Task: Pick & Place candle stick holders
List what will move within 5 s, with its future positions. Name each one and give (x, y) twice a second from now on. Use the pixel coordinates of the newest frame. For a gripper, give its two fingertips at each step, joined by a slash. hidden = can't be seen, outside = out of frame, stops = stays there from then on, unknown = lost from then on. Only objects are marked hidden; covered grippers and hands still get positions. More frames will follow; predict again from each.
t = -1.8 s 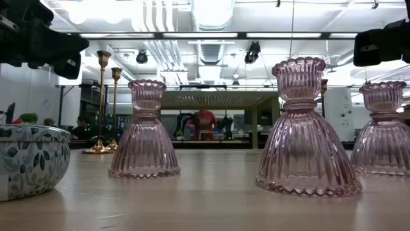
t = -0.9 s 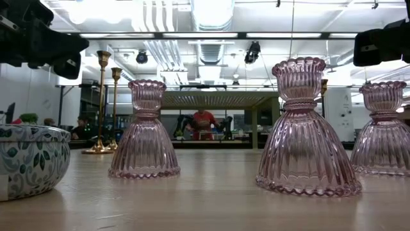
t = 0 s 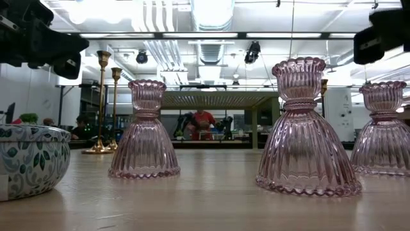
pink ribbed glass candle holder: (384, 128) (384, 128) (384, 128) (384, 128) (384, 128) (384, 128) (384, 128) (383, 128) (312, 47) (264, 23) (249, 51)
robot's right gripper: (374, 12)/(374, 13) outside outside (363, 7)/(344, 28) (399, 53)/(360, 75) outside/(369, 104) (395, 93)/(366, 100) (387, 92)/(364, 97) (319, 4)/(307, 20) outside/(259, 7) (247, 37)/(251, 41)

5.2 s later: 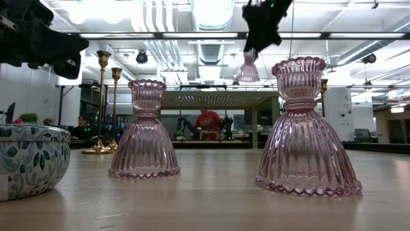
pink ribbed glass candle holder: (248, 66) (246, 73) (245, 80) (243, 86) stops
robot's right gripper: (245, 53)/(249, 57) (241, 72)/(246, 75) (239, 73)/(243, 76) (239, 76)/(243, 78) (239, 77)/(244, 80) (238, 77)/(244, 81) (241, 62)/(249, 68) (239, 18)/(239, 31) outside/(245, 9) (296, 15)/(258, 47) (313, 37)/(265, 72)

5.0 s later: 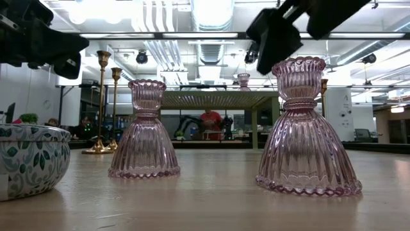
pink ribbed glass candle holder: (305, 128) (297, 129) (289, 129) (280, 116) (271, 101) (256, 80) (247, 126) (245, 139) stops
robot's right gripper: (313, 37)/(265, 72) (318, 51)/(270, 83) (295, 69)/(264, 90) (275, 79)/(256, 93) (272, 54)/(255, 70) (256, 18)/(251, 34) (252, 22)/(252, 31) (263, 56)/(263, 63) (272, 86)/(274, 88) (274, 103)/(274, 103) (300, 116)/(300, 116)

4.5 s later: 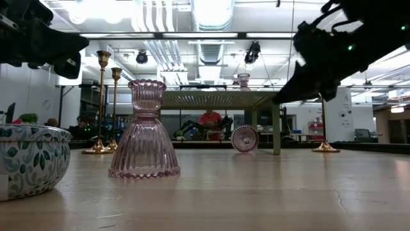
robot's right gripper: (274, 103)/(274, 103) (300, 116)/(300, 116) (305, 114)/(305, 114) (292, 104)/(292, 104) (283, 112)/(285, 113) (274, 128)/(279, 127) (266, 132)/(271, 132) (262, 137)/(266, 137) (253, 137)/(258, 137) (254, 140)/(258, 140) (257, 140)/(257, 140)

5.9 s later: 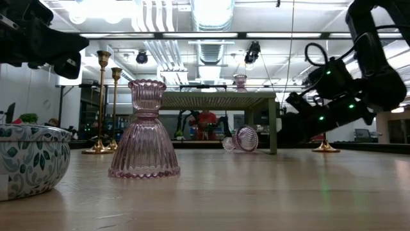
robot's right gripper: (268, 143)/(269, 143) (282, 123)/(283, 125) (268, 109)/(271, 112) (228, 112)/(242, 112) (220, 121)/(237, 123) (216, 130)/(233, 130) (219, 132)/(235, 133) (220, 138)/(236, 139) (226, 139)/(230, 139) (223, 144)/(223, 144) (237, 132)/(237, 132)

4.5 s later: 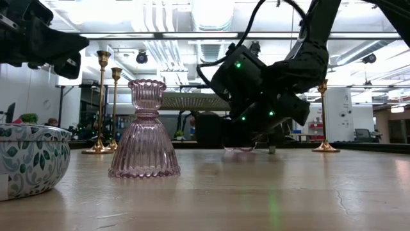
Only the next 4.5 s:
pink ribbed glass candle holder: (241, 139) (241, 139) (241, 139) (241, 139) (241, 139) (241, 139) (241, 139) (240, 139) (247, 134) (259, 124)
robot's right gripper: (223, 144)/(223, 144) (237, 132)/(237, 132) (285, 109)/(285, 109) (292, 121)/(299, 122) (279, 123)/(285, 123) (266, 130)/(271, 129) (249, 139)/(254, 137) (250, 138)/(252, 137) (252, 130)/(252, 130) (269, 121)/(270, 121)

